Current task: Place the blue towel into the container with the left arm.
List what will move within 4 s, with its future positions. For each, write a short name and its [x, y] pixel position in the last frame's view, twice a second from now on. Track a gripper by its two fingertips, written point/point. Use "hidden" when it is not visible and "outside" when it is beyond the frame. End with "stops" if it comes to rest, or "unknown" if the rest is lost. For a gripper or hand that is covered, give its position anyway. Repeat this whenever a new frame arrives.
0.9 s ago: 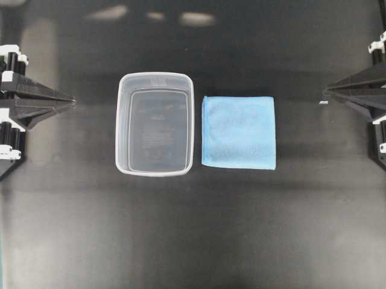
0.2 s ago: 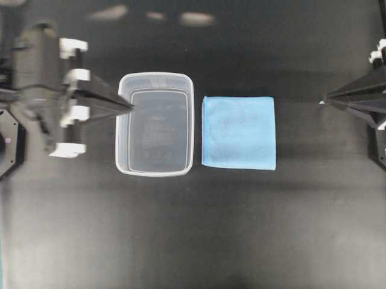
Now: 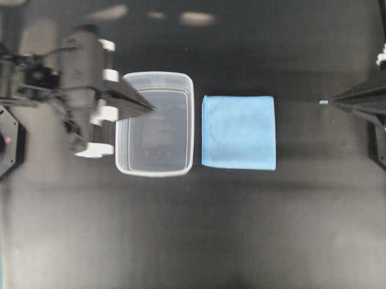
blue towel: [239, 132] [239, 132] [239, 132] [239, 132] [239, 133] [244, 130] [201, 123] [160, 114] [160, 114]
robot's left gripper: [150, 104]/[150, 109] [208, 111]/[207, 116] [236, 96]/[235, 140] [239, 113]/[238, 150] [239, 117]/[239, 144] [245, 131]/[245, 137] [193, 101]/[192, 108] [149, 105]/[149, 111] [148, 104]/[148, 110]
robot's right gripper: [337, 105]/[335, 97] [361, 125]/[354, 80] [363, 119]/[357, 74] [365, 116]/[359, 71] [364, 116]/[359, 71] [365, 115]/[359, 71] [365, 115]/[360, 70] [367, 114]/[361, 68] [368, 113]/[362, 67]

